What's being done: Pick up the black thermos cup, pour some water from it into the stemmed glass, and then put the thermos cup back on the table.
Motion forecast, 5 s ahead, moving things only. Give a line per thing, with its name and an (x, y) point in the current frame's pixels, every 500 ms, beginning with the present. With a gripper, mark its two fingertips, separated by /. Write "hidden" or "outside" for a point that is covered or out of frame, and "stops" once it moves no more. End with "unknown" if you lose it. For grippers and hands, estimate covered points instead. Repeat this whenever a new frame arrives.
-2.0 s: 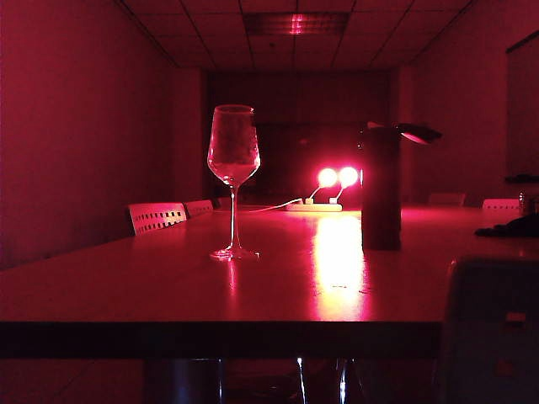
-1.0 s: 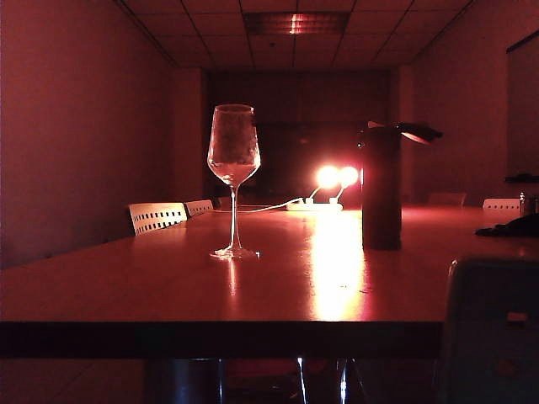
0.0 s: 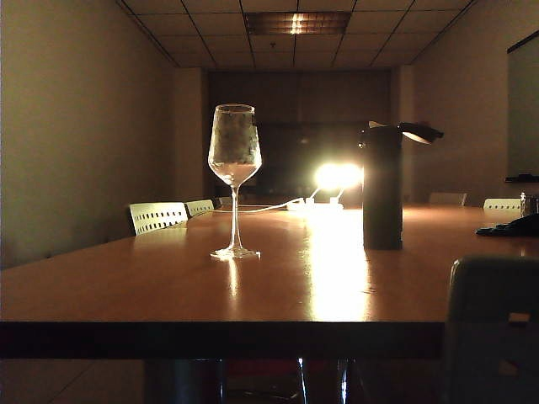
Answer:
black thermos cup: (382, 187) (382, 187) (381, 187) (378, 185) (377, 185) (378, 185) (377, 174) (371, 136) (362, 92) (349, 88) (335, 94)
robot's left gripper: outside (153, 65)/(208, 51) (154, 63)/(209, 52) (154, 70)/(209, 60) (153, 86)/(208, 77) (153, 91)/(208, 82) (152, 95)/(208, 85) (150, 92)/(206, 82) (120, 89)/(177, 84) (124, 80)/(179, 79) (165, 97)/(214, 92)
robot's right gripper: outside (382, 84)/(438, 87) (350, 148)/(399, 149) (360, 166)/(409, 163) (351, 181)/(398, 180) (354, 185)/(401, 183) (361, 184)/(395, 183) (354, 142)/(387, 140) (340, 85)/(374, 79) (311, 86)/(340, 71) (305, 91)/(331, 72)

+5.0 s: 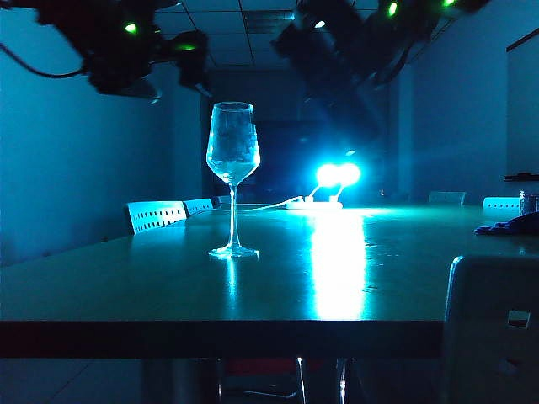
black thermos cup: (334, 94) (328, 103) (321, 100) (317, 91) (316, 91) (318, 89) (319, 86) (321, 84) (327, 81) stops
robot's left gripper: (165, 96)/(215, 92) (182, 109)/(229, 103) (204, 122)/(250, 115) (197, 114)/(244, 107) (188, 122)/(235, 118) (188, 122)/(235, 117) (189, 119)/(236, 114) (189, 120)/(235, 116) stops
robot's right gripper: (305, 92)/(330, 73) (301, 112)/(323, 89) (288, 111)/(307, 86) (284, 104)/(301, 76) (288, 118)/(298, 86) (289, 119)/(297, 85) (291, 114)/(295, 78) (292, 105)/(295, 68) (300, 106)/(302, 69) stops

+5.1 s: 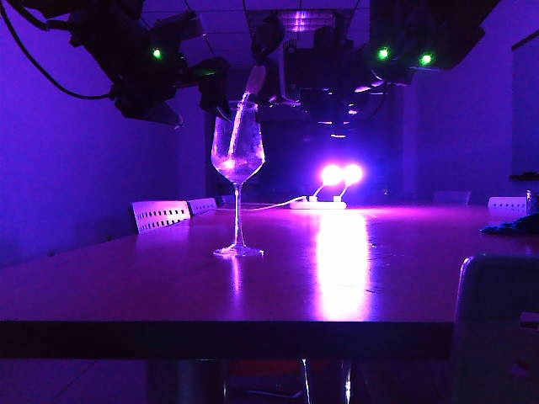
black thermos cup: (329, 80) (330, 80) (330, 79) (331, 79) (331, 78) (330, 79) (325, 81) (334, 88) (350, 132) (358, 183) (355, 185)
robot's left gripper: (189, 124)/(235, 119) (189, 124)/(235, 119) (188, 125)/(235, 120) (188, 125)/(235, 120) (188, 126)/(235, 121) (188, 126)/(235, 121) (188, 128)/(234, 124) (187, 109)/(233, 102) stops
robot's right gripper: (297, 104)/(299, 67) (298, 104)/(299, 66) (298, 102)/(299, 64) (299, 102)/(300, 64) (300, 102)/(301, 64) (297, 101)/(304, 65) (288, 77)/(315, 64) (308, 72)/(338, 70) (332, 150)/(363, 148) (333, 179)/(364, 180) (334, 181)/(365, 183)

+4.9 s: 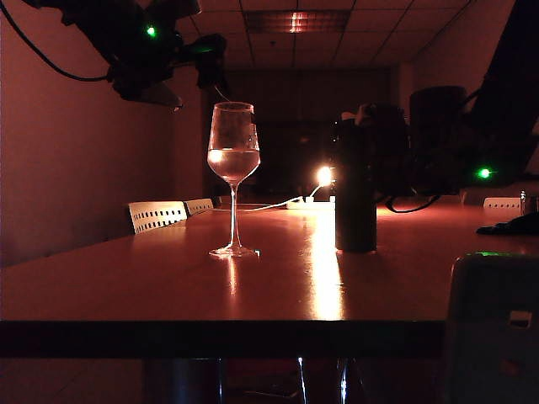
robot's left gripper: (187, 105)/(234, 99) (190, 105)/(236, 98) (175, 68)/(223, 58) outside outside outside (4, 131)/(51, 86) outside/(39, 175) (20, 141)/(21, 141) outside outside
robot's right gripper: (334, 181)/(365, 183) (327, 184)/(370, 186) (339, 179)/(385, 182) outside outside outside (532, 89)/outside outside outside outside/(530, 78) outside

